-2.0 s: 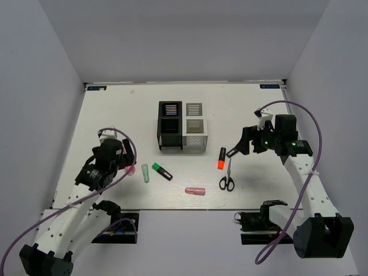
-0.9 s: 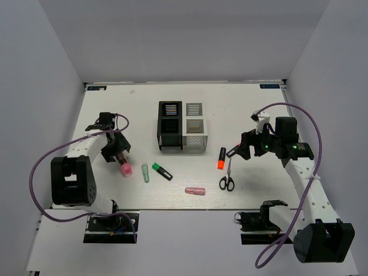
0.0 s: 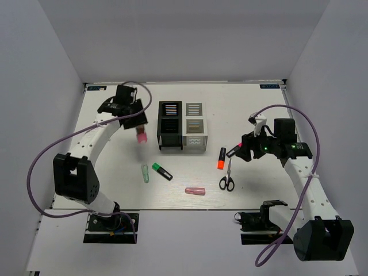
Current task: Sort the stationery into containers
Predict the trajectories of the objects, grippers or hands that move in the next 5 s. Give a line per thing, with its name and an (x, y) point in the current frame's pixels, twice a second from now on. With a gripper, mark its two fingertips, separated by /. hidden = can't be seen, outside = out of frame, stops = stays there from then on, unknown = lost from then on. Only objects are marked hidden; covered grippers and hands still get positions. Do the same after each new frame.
clear tube with pink cap: (140, 131) (170, 109) (177, 95) hidden hidden hidden (173, 108) stops
robot's left gripper: (136, 126)/(146, 123) (170, 98)/(179, 102) (175, 88)/(184, 94) (168, 91)/(178, 96) (169, 99)/(178, 102) (169, 94)/(178, 97) (139, 125)/(158, 126) (126, 165)/(139, 165) stops
robot's right gripper: (236, 153)/(246, 147) (235, 155)/(235, 155) (232, 163)/(232, 163) (232, 162)/(232, 162) (233, 161)/(233, 161) (233, 162)/(234, 161) (236, 145)/(248, 139) (241, 144)/(238, 135) (238, 156)/(233, 148) (235, 155)/(231, 150) (235, 154)/(232, 151)

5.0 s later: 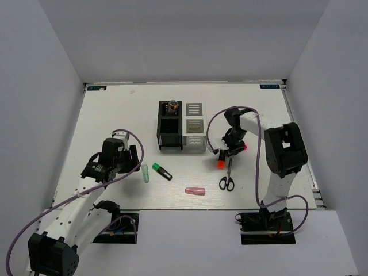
pink-capped black highlighter: (237, 150) (221, 115) (199, 98) (191, 97) (192, 105) stops
green-capped black highlighter: (162, 171) (162, 171) (162, 171) (162, 171) (162, 171) (162, 171) (162, 171) (162, 171) (162, 171) (162, 172) (170, 159)
robot's left gripper: (126, 165)/(139, 164) (128, 165)/(140, 165) (128, 167)/(141, 166) (129, 167)/(142, 167) (130, 168)/(142, 167) (133, 170)/(140, 169) (143, 167)/(151, 164) (151, 167)/(161, 161) (153, 169)/(161, 163) (155, 169)/(159, 165) (164, 153)/(169, 152)
robot's right gripper: (235, 154)/(232, 151) (217, 123)/(218, 120) (192, 99)/(193, 96) (188, 95)/(189, 92) (190, 103)/(192, 97) (204, 96)/(206, 94) (230, 141)/(230, 141) (233, 145)/(234, 145) (236, 143)/(236, 143) (238, 141)/(239, 141) (234, 146)/(234, 146)

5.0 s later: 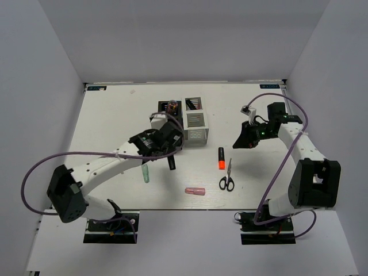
green-capped black highlighter: (170, 159) (190, 114) (196, 94) (194, 92) (195, 98) (197, 105) stops
robot's left gripper: (166, 149)/(172, 148) (194, 98)/(199, 100) (194, 87)/(199, 88) (193, 84)/(197, 85) (192, 91)/(196, 92) (192, 88)/(203, 90) (174, 88)/(186, 91) (119, 156)/(138, 157) (116, 162)/(135, 163) stops
robot's right gripper: (233, 146)/(233, 146) (232, 157)/(239, 148) (235, 147)/(248, 138) (234, 149)/(246, 140) (235, 149)/(246, 140) (239, 146)/(239, 146) (231, 142)/(239, 138) (221, 149)/(230, 145) (218, 156)/(228, 153) (217, 153)/(224, 152) (222, 154)/(226, 153)

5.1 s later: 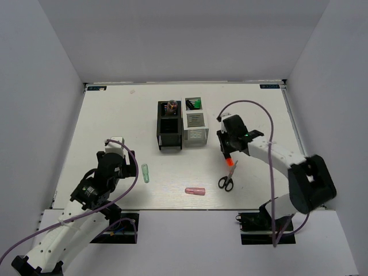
orange-capped black highlighter: (227, 155) (202, 103) (188, 93) (188, 91) (189, 96) (190, 102) stops
translucent green correction tape: (145, 173) (145, 173) (145, 173) (145, 173) (145, 173) (145, 173) (145, 173) (145, 173) (145, 173) (145, 173) (159, 142)
robot's left gripper: (115, 162)/(134, 162) (116, 163)/(135, 163) (117, 164)/(136, 164) (117, 164)/(136, 164) (117, 165)/(136, 165) (117, 165)/(136, 165) (124, 168)/(135, 168) (131, 171)/(147, 167) (138, 168)/(148, 166) (142, 167)/(147, 166) (155, 135)/(161, 135)
robot's right gripper: (222, 149)/(226, 147) (195, 95)/(198, 92) (180, 92)/(182, 89) (186, 85)/(188, 82) (188, 88)/(190, 86) (188, 99)/(191, 95) (188, 96)/(191, 93) (204, 79)/(204, 79) (216, 125)/(218, 124) (220, 126)/(222, 125) (223, 133)/(223, 133)

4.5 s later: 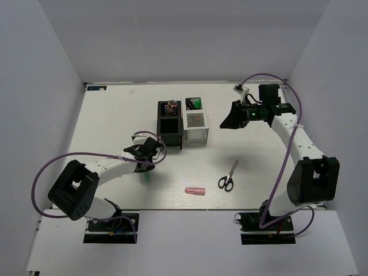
translucent green correction tape: (145, 173) (159, 142) (168, 120) hidden hidden (170, 137) stops
robot's left gripper: (142, 167)/(147, 166) (155, 135)/(161, 134) (177, 105)/(183, 107) (173, 107)/(178, 109) (166, 111)/(178, 116) (161, 105)/(169, 107) (120, 167)/(139, 166) (116, 175)/(134, 170) (116, 177)/(134, 172) stops
robot's right gripper: (220, 126)/(222, 125) (223, 133)/(223, 133) (222, 143)/(222, 142) (223, 146)/(224, 142) (223, 147)/(224, 141) (219, 160)/(218, 146) (201, 182)/(202, 168) (197, 192)/(198, 178) (196, 191)/(196, 187) (180, 174)/(180, 169) (166, 124)/(168, 120)

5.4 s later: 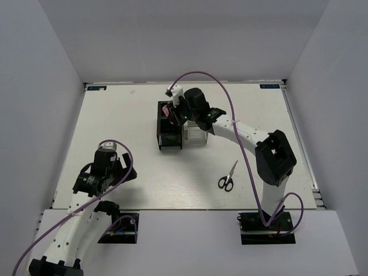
translucent pink correction tape: (168, 116) (165, 120) (169, 131) stops
robot's left gripper: (117, 179)/(135, 173) (118, 179)/(135, 173) (119, 178)/(134, 173) (126, 175)/(139, 172) (139, 174)/(139, 174) (142, 174)/(143, 174) (170, 168)/(174, 168) (169, 141)/(170, 140) (206, 168)/(211, 170) (210, 173)/(216, 176) (216, 178)/(222, 180)
robot's right gripper: (168, 118)/(170, 115) (164, 122)/(167, 119) (164, 127)/(170, 120) (190, 133)/(190, 126) (219, 176)/(216, 171) (217, 173)/(215, 171) (231, 139)/(240, 132) (236, 143)/(240, 140) (257, 126)/(264, 123) (267, 130)/(276, 128) (267, 134)/(277, 132)

